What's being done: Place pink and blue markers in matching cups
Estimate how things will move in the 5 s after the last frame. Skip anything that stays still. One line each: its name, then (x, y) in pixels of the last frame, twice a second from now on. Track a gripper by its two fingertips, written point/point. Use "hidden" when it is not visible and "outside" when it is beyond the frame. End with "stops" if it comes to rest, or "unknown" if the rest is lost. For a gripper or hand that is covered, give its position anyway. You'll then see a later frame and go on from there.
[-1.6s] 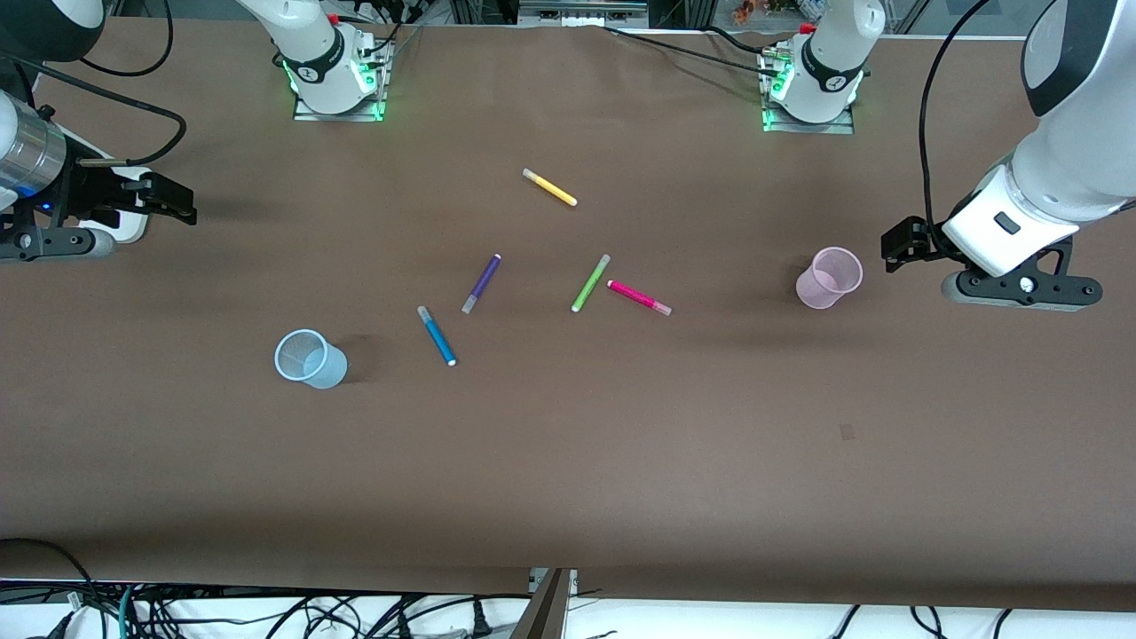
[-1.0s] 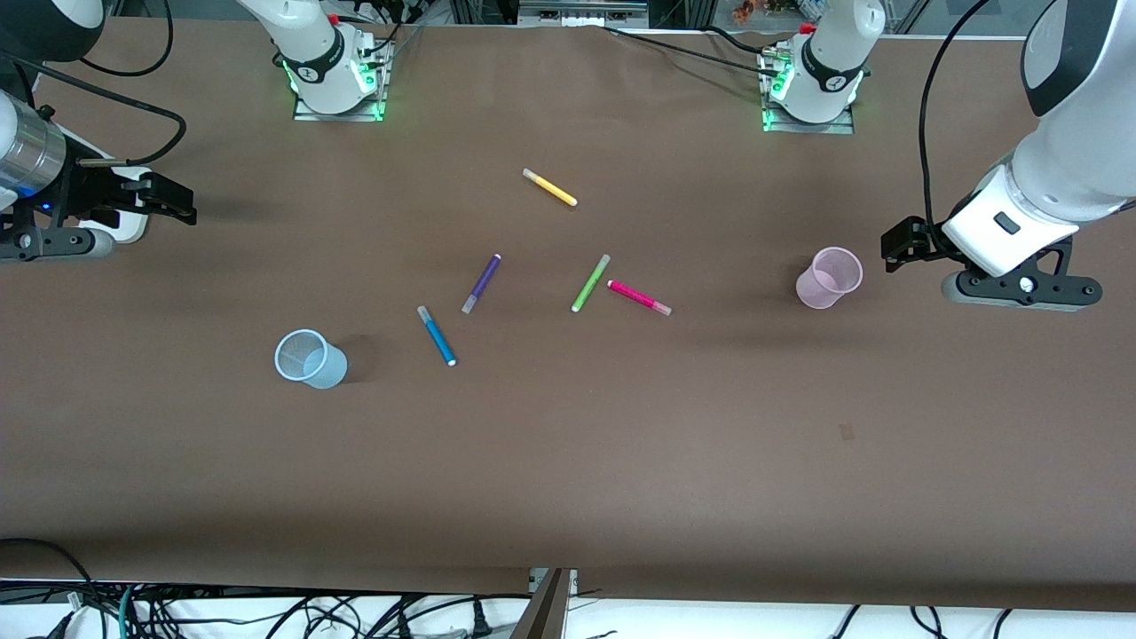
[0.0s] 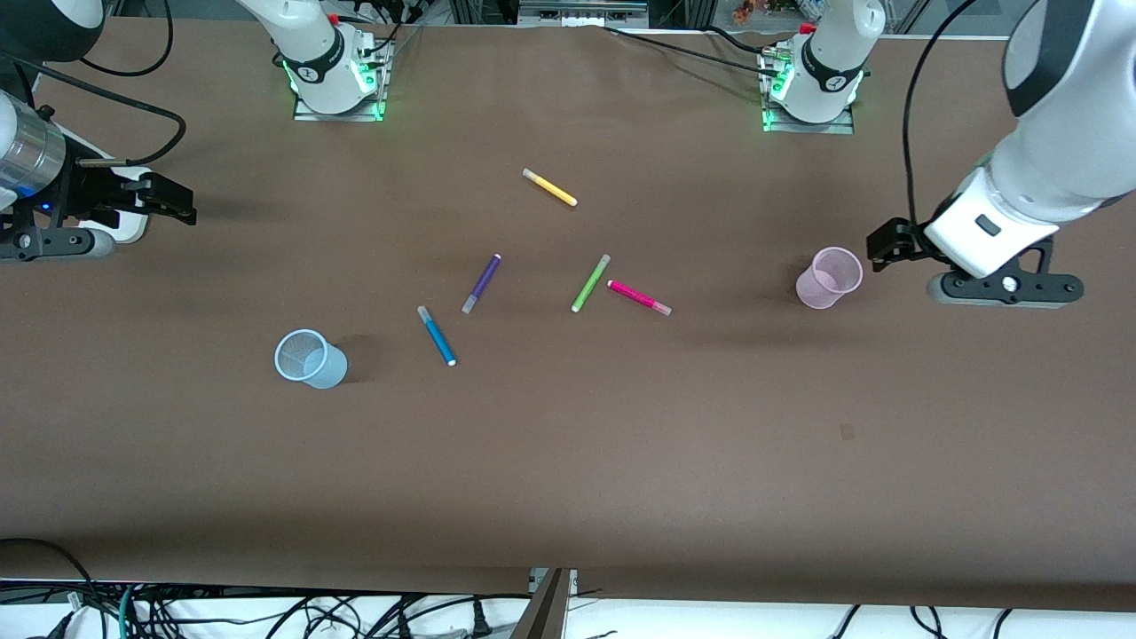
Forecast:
pink marker: (639, 296) (639, 296) (639, 296) (639, 296) (639, 296) (639, 296) (639, 296) (639, 296) (639, 296) (655, 298) (702, 290)
robot's left gripper: (878, 265)/(951, 267) (804, 260)/(868, 243) (708, 277)/(754, 241) (645, 309)/(675, 269) (628, 315)/(654, 278) (625, 315)/(649, 279) (625, 312)/(645, 282) (629, 309)/(645, 287) (633, 304)/(642, 292) (640, 308)/(645, 301) (699, 298)/(706, 291)
robot's right gripper: (121, 222)/(191, 219) (121, 223)/(191, 220) (132, 235)/(200, 231) (192, 262)/(254, 254) (279, 296)/(334, 284) (350, 323)/(401, 307) (389, 331)/(435, 316) (405, 322)/(448, 306) (414, 319)/(446, 305) (420, 317)/(440, 308) (425, 315)/(433, 311)

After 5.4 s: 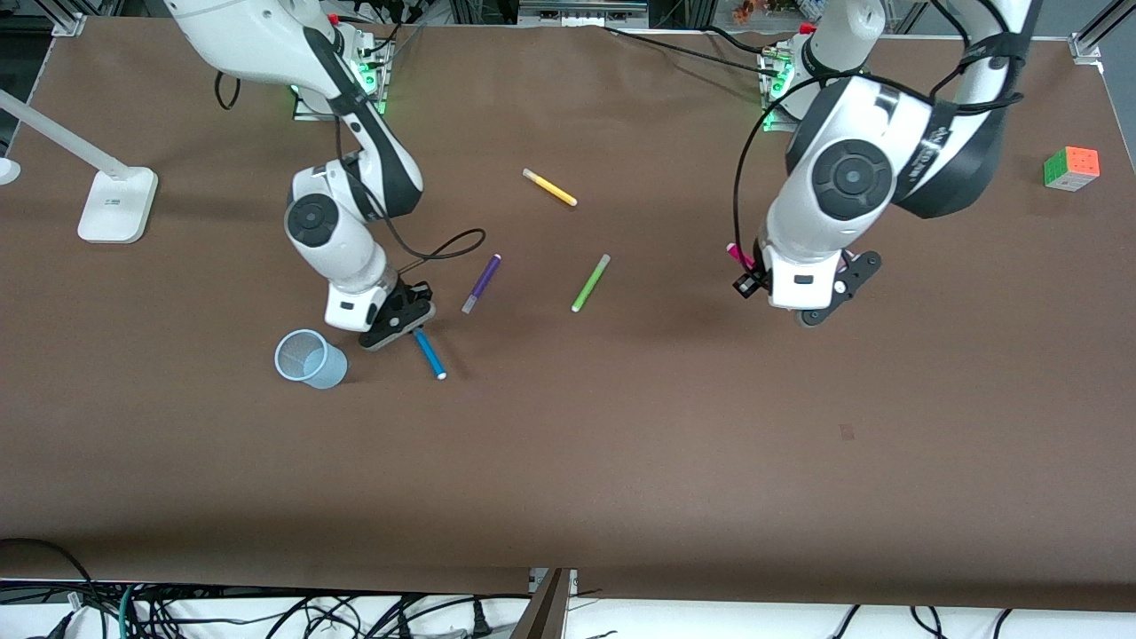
blue marker: (426, 350) (359, 353) (300, 354) hidden hidden hidden hidden (296, 357) stops
pink marker: (760, 272) (763, 273) (784, 278) (814, 285) (850, 289) (863, 300) (856, 299) (844, 280) (818, 242) (821, 247) (828, 258)
robot's left gripper: (754, 280)/(762, 273) (757, 279)/(765, 271) (773, 283)/(781, 276) (809, 287)/(818, 280) (845, 287)/(856, 284) (863, 295)/(874, 298) (853, 290)/(864, 294) (842, 271)/(852, 275) (812, 240)/(820, 237) (808, 251)/(811, 243) (826, 263)/(827, 254)
robot's right gripper: (410, 329)/(417, 325) (337, 335)/(344, 328) (246, 331)/(252, 323) (207, 339)/(211, 330) (213, 347)/(217, 338) (237, 351)/(239, 341) (233, 366)/(243, 329) (221, 373)/(252, 323) (189, 351)/(237, 312) (215, 323)/(271, 308) (212, 279)/(275, 284)

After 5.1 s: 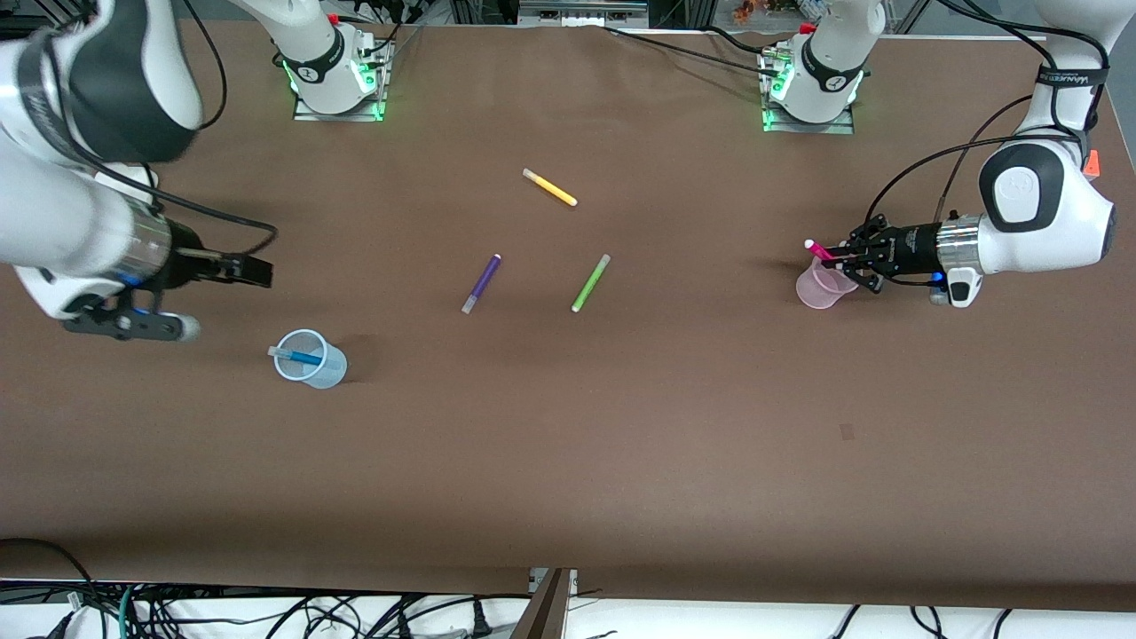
robot's left gripper: (825, 263)/(826, 255) (823, 265)/(825, 253) (840, 281)/(850, 239) (905, 291)/(926, 244) (881, 280)/(935, 251) (870, 276)/(934, 263) (863, 275)/(930, 269) (871, 270)/(945, 269) (902, 249)/(974, 256) (912, 233)/(986, 239) (909, 240)/(982, 246)
robot's right gripper: (203, 274)/(266, 281) (104, 223)/(168, 236) (104, 203)/(168, 214) (104, 204)/(168, 214) (105, 206)/(169, 216) (102, 207)/(168, 214) stops

